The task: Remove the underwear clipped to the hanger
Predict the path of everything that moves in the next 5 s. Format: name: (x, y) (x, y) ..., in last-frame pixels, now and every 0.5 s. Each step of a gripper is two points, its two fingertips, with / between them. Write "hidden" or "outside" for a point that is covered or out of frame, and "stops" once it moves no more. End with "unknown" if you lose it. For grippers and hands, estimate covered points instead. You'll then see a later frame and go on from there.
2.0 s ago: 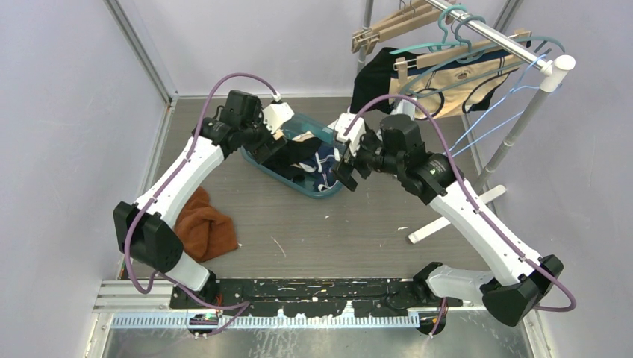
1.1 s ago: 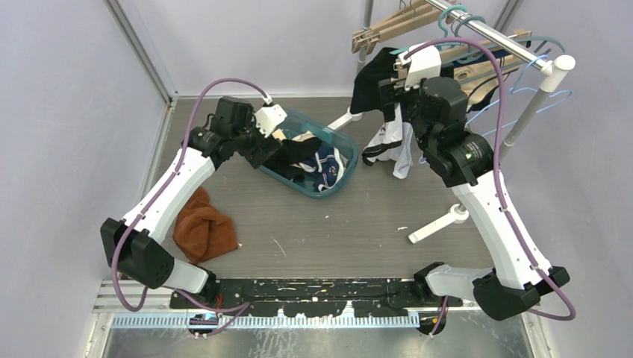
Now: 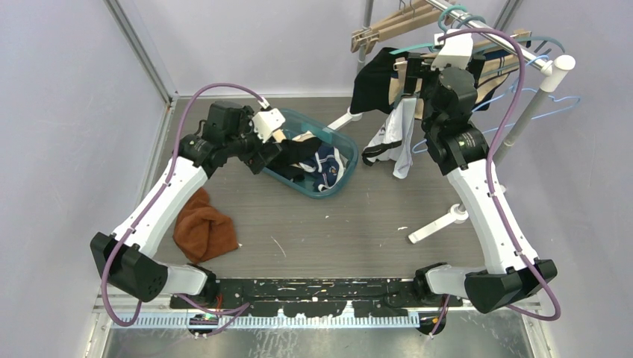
beige underwear with navy trim: (453, 87) (453, 87) (453, 87) (454, 85) (456, 83) (462, 85) (466, 87) (461, 87) (458, 87) (455, 86) (452, 85)
wooden clip hanger: (460, 51) (460, 51) (460, 51) (460, 50) (462, 50) (468, 51) (473, 53) (468, 53) (466, 53) stops
white underwear with black trim: (392, 139) (392, 139) (392, 139) (398, 141) (404, 143) (405, 142) (405, 141) (399, 140) (396, 140) stops
grey-blue plastic hanger: (477, 59) (477, 59) (477, 59) (477, 55) (478, 53) (486, 55) (492, 57) (487, 58) (484, 59) (481, 58) (479, 57)
robot's right gripper: (420, 68)/(461, 70) (428, 66)/(468, 70) (430, 67)/(470, 73) (437, 73)/(477, 80) (435, 73)/(474, 80) (431, 71)/(463, 77) (439, 71)/(460, 75) (434, 71)/(447, 73) (435, 68)/(441, 69) (454, 53)/(468, 58) (441, 58)/(452, 64)

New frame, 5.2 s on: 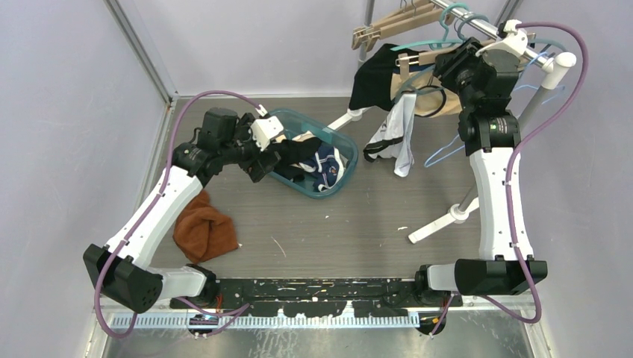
beige underwear with navy trim: (451, 85) (449, 83) (450, 84) (451, 82) (452, 80) (453, 79) (454, 78) stops
wooden clip hanger: (463, 49) (462, 48) (462, 47) (462, 45) (462, 44) (463, 44) (465, 43) (468, 41) (468, 42) (472, 39) (466, 36)
grey-blue plastic hanger: (478, 56) (475, 56) (477, 54) (478, 52) (478, 51) (478, 51) (480, 50) (483, 48) (482, 48) (485, 46) (483, 40)
light blue wire hanger: (500, 115) (502, 113) (507, 112) (511, 110) (512, 108) (512, 106) (511, 104) (511, 102) (510, 100) stops
robot's right gripper: (439, 57)/(449, 63) (440, 55)/(446, 58) (441, 54)/(442, 55) (440, 69)/(446, 74) (435, 69)/(442, 75) (434, 65)/(441, 71) (437, 55)/(443, 61) (440, 56)/(445, 60) (443, 58)/(450, 63) (442, 53)/(448, 56) (439, 54)/(441, 56)

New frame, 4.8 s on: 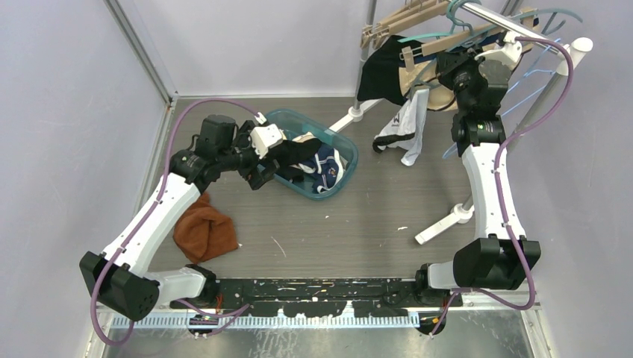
beige underwear with navy trim: (459, 74) (453, 77) (451, 82) (452, 86) (452, 89) (450, 91) (446, 90) (438, 89) (432, 89) stops
wooden clip hanger: (468, 35) (462, 38) (460, 42) (459, 48) (456, 53) (451, 57) (447, 57) (439, 59) (432, 64) (428, 66) (425, 68)
white underwear with black trim: (404, 129) (398, 134) (397, 141) (397, 145) (397, 149) (397, 153) (393, 154) (389, 157) (384, 160) stops
black garment: (424, 65) (421, 68) (420, 70) (417, 74) (415, 77) (414, 77) (410, 78) (406, 77) (407, 76) (410, 77) (413, 79)
teal plastic hanger: (456, 28) (454, 29) (452, 32) (448, 35) (444, 38) stops
grey-blue plastic hanger: (485, 39) (480, 43) (479, 48) (478, 51) (476, 54) (472, 55) (469, 55) (460, 59) (453, 62) (450, 63) (448, 65)
light blue wire hanger: (510, 96) (510, 98) (508, 100) (505, 105) (503, 109) stops
robot's left gripper: (257, 149)/(273, 175) (257, 149)/(274, 175) (258, 149)/(274, 176) (259, 149)/(275, 176) (259, 150)/(275, 176) (261, 150)/(276, 177) (292, 134)/(305, 163) (354, 101)/(369, 122) (378, 88)/(391, 100) (394, 92)/(405, 101) (396, 88)/(402, 93)
robot's right gripper: (441, 54)/(443, 56) (436, 57)/(438, 58) (437, 56)/(439, 58) (435, 54)/(437, 56) (432, 78)/(434, 79) (428, 78)/(430, 79) (424, 78)/(426, 79) (419, 81)/(420, 82) (413, 86)/(415, 87) (410, 88)/(411, 89) (408, 92)/(409, 92)

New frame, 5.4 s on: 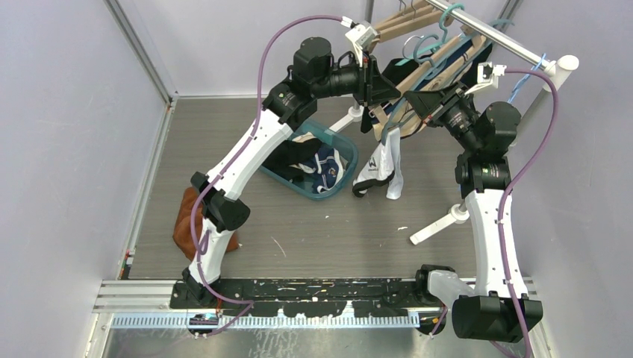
beige underwear with navy trim: (426, 92) (423, 91) (419, 89) (416, 88) (421, 93) (416, 104) (400, 108) (392, 117) (389, 116) (384, 119) (370, 127)
wooden clip hanger: (423, 69) (419, 66) (414, 63) (410, 60) (416, 69) (414, 77) (405, 81) (399, 91) (398, 90) (392, 92) (378, 100)
white underwear with black trim: (381, 165) (381, 166) (382, 168) (383, 169) (384, 170) (385, 164) (389, 153) (396, 149) (400, 148) (404, 152) (417, 155)
black garment: (415, 80) (418, 79) (421, 77) (423, 76) (421, 76) (424, 75) (430, 75) (434, 73) (435, 73) (433, 73) (424, 76)
grey-blue plastic hanger: (446, 66) (448, 67) (451, 68) (454, 68) (456, 71) (461, 67) (470, 58) (481, 58) (489, 61) (493, 59) (484, 57)
light blue wire hanger: (503, 114) (503, 114) (503, 114) (503, 114) (503, 114) (505, 114) (511, 112) (520, 109) (525, 111) (525, 114) (516, 113)
robot's left gripper: (397, 89)/(400, 92) (395, 89)/(396, 90) (390, 84)/(391, 85) (386, 72)/(387, 73) (397, 82)/(398, 83) (391, 91)/(391, 92) (378, 91)/(379, 92) (373, 102)/(374, 103) (369, 99)/(370, 100) (367, 101)/(368, 102) (351, 107)/(352, 108)
robot's right gripper: (407, 92)/(409, 93) (407, 95)/(408, 95) (407, 97)/(408, 98) (411, 100)/(413, 101) (413, 102)/(415, 103) (423, 89)/(424, 90) (434, 73)/(435, 74) (449, 67)/(450, 69) (456, 70)/(457, 72) (455, 73)/(457, 80) (450, 77)/(466, 91)

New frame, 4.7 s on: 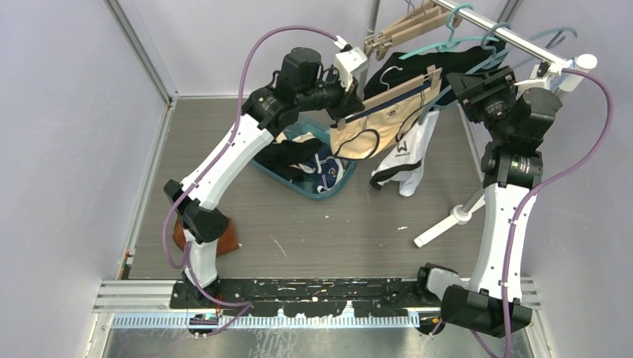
beige underwear with navy trim: (382, 122) (362, 131) (340, 161) (318, 193) (299, 195) (298, 206) (299, 208) (297, 209) (295, 211) (293, 214) (283, 216)
wooden clip hanger: (389, 94) (370, 105) (347, 136) (326, 170) (306, 176) (302, 181) (304, 187) (303, 190) stops
white underwear with black trim: (407, 154) (425, 156) (416, 163) stops
black garment: (431, 73) (418, 78) stops
teal plastic hanger: (451, 36) (440, 39) stops
grey-blue plastic hanger: (494, 57) (477, 57) stops
light blue wire hanger: (524, 115) (510, 112) (510, 122) (506, 121) (504, 118) (509, 120) (508, 114) (510, 113) stops
robot's left gripper: (361, 103)/(362, 104) (344, 114)/(345, 115) (324, 140)/(325, 141) (299, 170)/(299, 172) (280, 177)/(280, 178) (276, 183)/(276, 184) (276, 186)/(277, 187) (275, 189)/(275, 190) (275, 191)/(275, 192) stops
robot's right gripper: (451, 75)/(457, 88) (446, 83)/(465, 94) (417, 120)/(440, 113) (407, 148)/(426, 123) (363, 168)/(368, 141) (355, 187)/(356, 164) (354, 190)/(353, 175) (356, 192)/(355, 182) (357, 198)/(355, 183) (356, 199)/(354, 187) (355, 193)/(355, 187)

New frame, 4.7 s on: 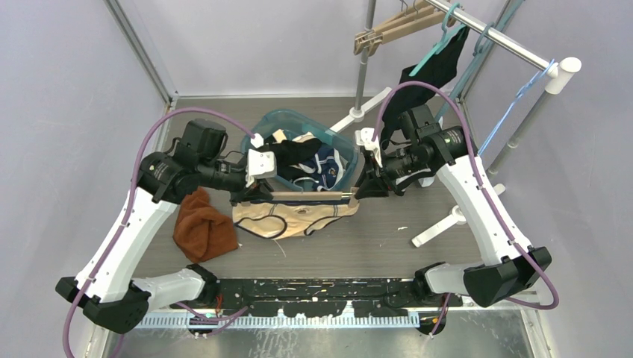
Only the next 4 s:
beige underwear with navy trim: (293, 216) (277, 217) (271, 217) (275, 216) (279, 215) (287, 209) (293, 209) (292, 212) (302, 229)
wooden clip hanger: (300, 196) (305, 191) (311, 186) (318, 183) (324, 180) (332, 181) (337, 182) stops
robot's left gripper: (273, 193)/(273, 195) (274, 194)/(274, 196) (289, 176)/(290, 178) (296, 176)/(296, 177) (293, 170)/(294, 193) (272, 157)/(280, 191) (280, 161)/(285, 193) (292, 171)/(294, 188) (296, 182)/(296, 183)
robot's right gripper: (355, 196)/(354, 189) (355, 198)/(355, 175) (345, 190)/(344, 164) (344, 184)/(344, 176) (349, 187)/(349, 183) (363, 187)/(364, 183) (364, 191)/(364, 187) stops

